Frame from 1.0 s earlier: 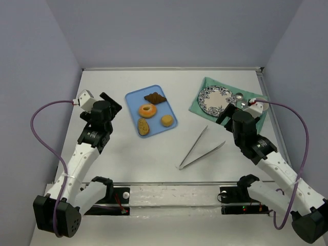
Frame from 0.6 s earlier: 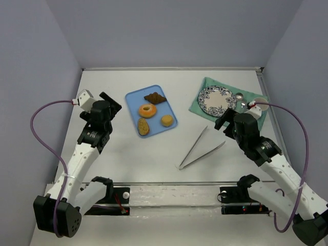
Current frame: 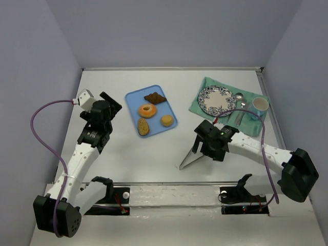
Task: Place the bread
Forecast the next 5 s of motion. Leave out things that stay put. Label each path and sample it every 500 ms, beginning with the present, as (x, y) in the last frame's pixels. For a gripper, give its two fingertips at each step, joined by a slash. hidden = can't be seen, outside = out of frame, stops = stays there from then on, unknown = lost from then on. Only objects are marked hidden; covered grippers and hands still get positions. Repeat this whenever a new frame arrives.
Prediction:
metal tongs: (199, 151) (197, 150) (196, 149) (198, 148) (192, 141) (178, 129) (175, 125) (176, 125) (179, 126) (214, 105) (219, 107)
round yellow bun: (167, 120) (167, 120) (167, 120) (167, 120) (167, 120) (167, 120) (167, 120) (167, 120) (170, 118) (212, 91) (219, 99)
robot's right gripper: (196, 152)/(213, 158) (187, 151)/(203, 159) (186, 148)/(201, 157) (189, 149)/(201, 156) (200, 149)/(202, 149) (182, 132)/(183, 132) (174, 130)/(181, 126) (176, 129)/(185, 124) (179, 130)/(183, 128) (209, 107)/(215, 107) (216, 113)/(225, 115)

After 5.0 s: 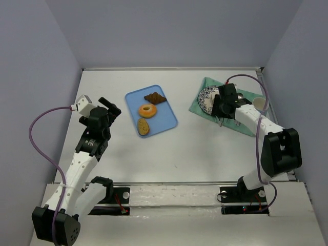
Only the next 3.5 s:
metal tongs: (219, 107) (221, 101) (212, 98) (187, 113) (190, 132) (195, 141) (201, 151) (203, 154)
robot's right gripper: (215, 113)/(225, 115) (217, 104)/(227, 106) (211, 97)/(220, 97) (181, 117)/(188, 114) (191, 143)/(199, 143) (196, 158)/(207, 160) (199, 147)/(216, 150) (214, 122)/(232, 129)

